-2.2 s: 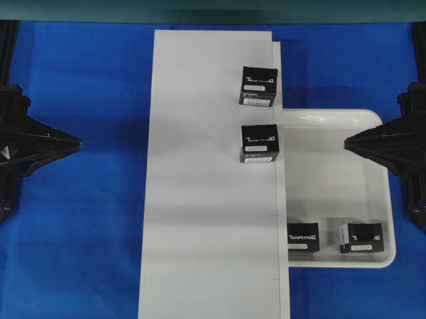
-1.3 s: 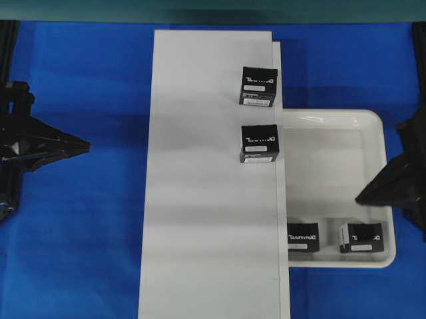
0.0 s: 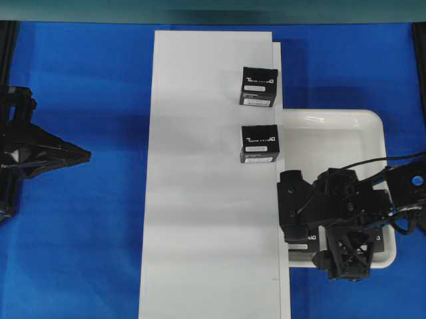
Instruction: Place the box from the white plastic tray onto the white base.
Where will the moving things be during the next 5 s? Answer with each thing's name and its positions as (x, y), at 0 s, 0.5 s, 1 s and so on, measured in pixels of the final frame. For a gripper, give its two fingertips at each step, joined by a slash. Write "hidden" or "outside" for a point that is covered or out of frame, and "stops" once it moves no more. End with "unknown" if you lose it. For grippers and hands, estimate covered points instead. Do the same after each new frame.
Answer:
black Dynamixel box: (301, 238) (301, 238) (301, 238) (302, 235) (304, 228) (310, 215) (304, 204) (284, 197) (264, 189) (262, 193) (261, 194)
robot's right gripper: (317, 267)/(310, 216) (311, 264)/(308, 216) (307, 260)/(304, 213) (301, 260)/(299, 214) (309, 250)/(308, 221) (317, 242)/(317, 211) (310, 220)/(312, 186) (280, 209)/(283, 175) (267, 209)/(267, 176) (261, 213)/(262, 182) (261, 214)/(261, 183)

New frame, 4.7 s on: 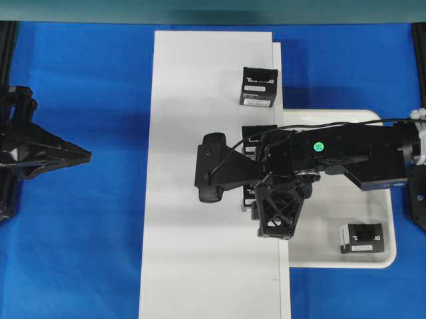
robot's left gripper: (83, 159)/(83, 159) (83, 159)/(83, 159) (83, 159)/(83, 159) (83, 159)/(83, 159) (84, 159)/(84, 159) (84, 160)/(84, 160) (84, 162)/(84, 162) (84, 162)/(84, 162) (83, 162)/(83, 162) (77, 159)/(77, 159) (65, 155)/(65, 155)
robot's right gripper: (262, 213)/(262, 183) (261, 216)/(262, 185) (263, 218)/(263, 187) (265, 220)/(265, 189) (264, 224)/(265, 183) (264, 224)/(265, 175) (279, 207)/(281, 151) (329, 196)/(325, 135) (394, 186)/(385, 124) (422, 184)/(409, 122) (420, 185)/(407, 122)

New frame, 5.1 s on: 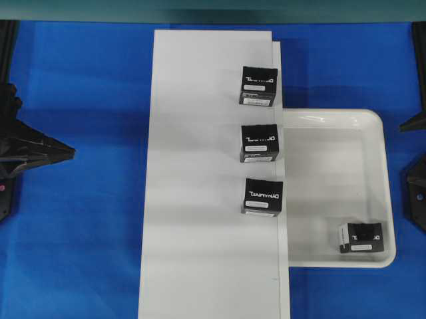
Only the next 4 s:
robot's right gripper: (418, 185)/(405, 123) outside/(413, 121) outside/(417, 119) (423, 184)/(408, 121) (417, 186)/(403, 124) (407, 184)/(396, 124) (401, 179)/(392, 120) (396, 180)/(387, 122) (396, 181)/(387, 122)

